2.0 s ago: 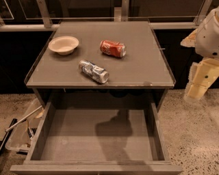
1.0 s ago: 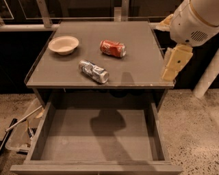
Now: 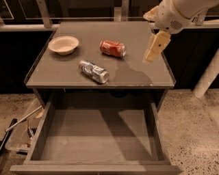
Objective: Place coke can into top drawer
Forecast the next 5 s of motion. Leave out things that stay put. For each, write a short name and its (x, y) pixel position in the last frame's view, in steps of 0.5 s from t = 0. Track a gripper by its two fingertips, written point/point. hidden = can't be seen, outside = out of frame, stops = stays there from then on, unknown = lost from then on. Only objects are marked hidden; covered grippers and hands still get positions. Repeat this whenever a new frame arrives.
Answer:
robot gripper with yellow fingers: (146, 62)/(144, 17) (141, 60)/(142, 17) (135, 59)/(139, 20) (129, 58)/(134, 24) (123, 57)/(129, 28) (118, 59)/(125, 32) (114, 60)/(121, 35) (113, 57)/(118, 39) (113, 54)/(116, 42) (114, 53)/(116, 41) (116, 52)/(118, 41)

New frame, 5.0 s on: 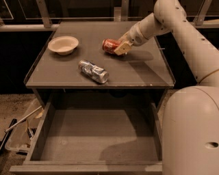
red coke can: (115, 47) (120, 43) (131, 38) (143, 39) (153, 46) (158, 67) (157, 87) (154, 100) (147, 107) (138, 114) (125, 122)
robot gripper with yellow fingers: (116, 52)/(118, 41) (121, 48)/(124, 35) (133, 44)/(135, 30) (145, 45)/(147, 30) (156, 54)/(158, 37) (161, 75)/(161, 56) (159, 96)/(159, 76) (156, 108)/(156, 90) (149, 115)/(150, 97) (140, 122)/(141, 104) (127, 130)/(128, 112)

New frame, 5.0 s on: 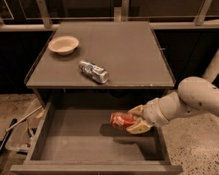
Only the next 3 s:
red coke can: (125, 122) (119, 122) (116, 123) (115, 124) (114, 124) (114, 125) (113, 129)
robot gripper with yellow fingers: (127, 130)/(128, 112) (121, 131)/(124, 114) (117, 132)/(121, 115) (115, 133)/(119, 117) (114, 133)/(118, 117) (114, 135)/(118, 118) (114, 141)/(118, 120)

